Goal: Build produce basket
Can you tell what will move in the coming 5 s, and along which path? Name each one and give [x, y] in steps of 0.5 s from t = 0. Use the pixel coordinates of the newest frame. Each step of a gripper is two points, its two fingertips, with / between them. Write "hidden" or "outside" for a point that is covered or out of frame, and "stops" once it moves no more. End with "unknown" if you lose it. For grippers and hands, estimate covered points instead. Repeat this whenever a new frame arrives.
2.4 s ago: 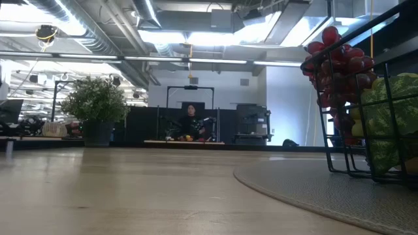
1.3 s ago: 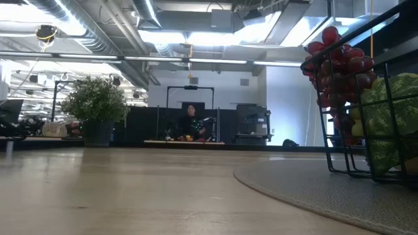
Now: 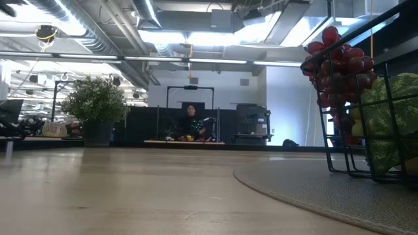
dark purple eggplant: hidden hidden hidden hidden hidden hidden [56, 87] [132, 53] [171, 28] [210, 3] [209, 2]
robot's left gripper: outside outside outside outside outside outside outside [138, 69]/[139, 67] [198, 29]/[198, 27] [220, 4]/[220, 1] [222, 2]/outside

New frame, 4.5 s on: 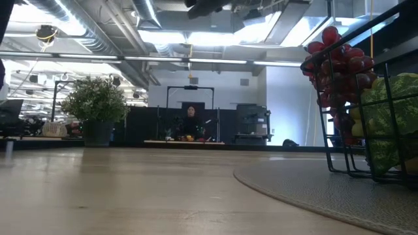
dark purple eggplant: [210, 3] [209, 2] [211, 2] [212, 4] [215, 4] [218, 3] [220, 3] [224, 6] [232, 8] [244, 11] hidden
robot's left gripper: [220, 4]/[220, 1] [222, 2]/outside [222, 6]/[222, 3] [221, 8]/[221, 6] [222, 11]/[222, 8] [222, 11]/[222, 8] [223, 11]/[224, 2] [200, 24]/[200, 16] [182, 24]/[182, 17] [163, 2]/outside [162, 0]/outside

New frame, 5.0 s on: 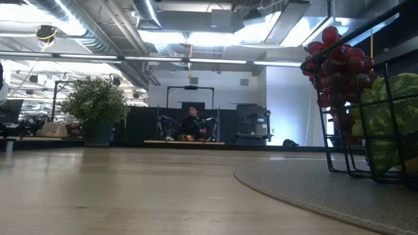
robot's left gripper: [162, 0]/outside [162, 0]/outside outside outside outside outside outside outside [66, 15]/[66, 15] [63, 33]/[63, 33] [64, 34]/[64, 34]
robot's right gripper: outside outside outside outside outside outside outside outside [361, 13]/[361, 13] [352, 37]/[352, 37] [349, 39]/[349, 39]

